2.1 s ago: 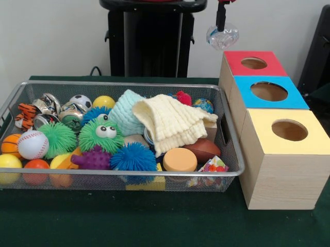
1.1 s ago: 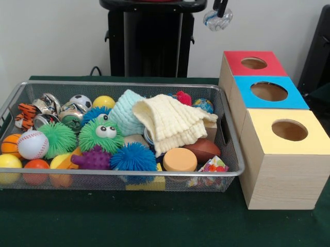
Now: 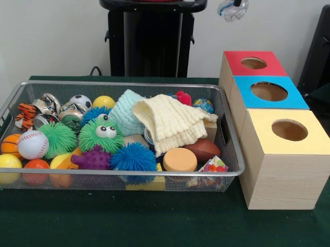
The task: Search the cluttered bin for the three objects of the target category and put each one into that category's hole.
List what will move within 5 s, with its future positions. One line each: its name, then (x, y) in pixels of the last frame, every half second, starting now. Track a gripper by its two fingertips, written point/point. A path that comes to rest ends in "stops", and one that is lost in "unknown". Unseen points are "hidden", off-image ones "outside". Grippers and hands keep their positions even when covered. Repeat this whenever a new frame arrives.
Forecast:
crushed clear plastic bottle: (233, 9) (241, 6) (248, 14) (254, 21) (262, 25) (271, 28) (277, 31) (278, 31) (277, 37) (275, 52) (269, 59)
gripper: (230, 2)/outside outside (247, 3)/outside (252, 13)/(249, 10) (261, 13)/(257, 10) (272, 17)/(268, 14) (279, 20)/(275, 17) (279, 20)/(275, 17) (278, 26)/(274, 23) (275, 41)/(271, 38) (269, 49)/(265, 46)

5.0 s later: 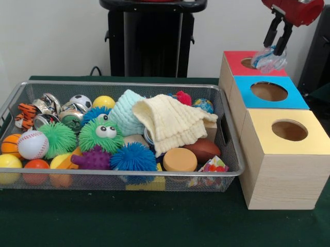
crushed clear plastic bottle: (269, 59) (266, 62) (269, 61) (273, 59) (267, 67) (264, 82) (266, 82) (269, 82) (274, 85) (278, 90) (277, 91)
gripper: (269, 49)/(265, 46) (265, 52)/(261, 49) (268, 51)/(264, 48) (273, 49)/(269, 46) (267, 57)/(263, 54) (263, 72)/(259, 68) (264, 72)/(260, 69) (268, 72)/(264, 69) (278, 72)/(274, 69) (278, 83)/(274, 80) (270, 85)/(266, 82)

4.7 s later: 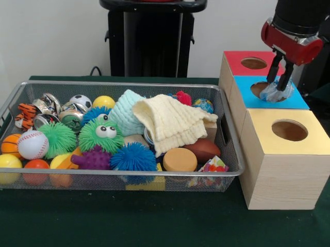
crushed clear plastic bottle: (277, 91) (277, 91) (283, 90) (285, 89) (280, 89) (274, 89) (270, 89) (270, 89) (270, 89) (271, 90) hidden
gripper: (273, 85)/(269, 82) (271, 85)/(267, 82) (277, 83)/(273, 81) (280, 82)/(276, 79) (278, 82)/(274, 79) (264, 86)/(261, 83) (263, 86)/(259, 83) (263, 86)/(259, 83) (263, 86)/(259, 83) (265, 88)/(257, 82) (268, 91)/(255, 79)

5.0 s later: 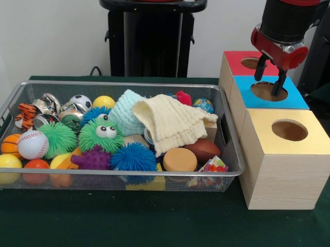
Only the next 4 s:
gripper: (268, 91)/(255, 79) (268, 91)/(255, 79) (271, 84)/(258, 73) (271, 77)/(257, 66) (241, 86)/(228, 75) (212, 92)/(200, 81) (216, 95)/(203, 84) (223, 93)/(210, 83) (220, 82)/(205, 73)

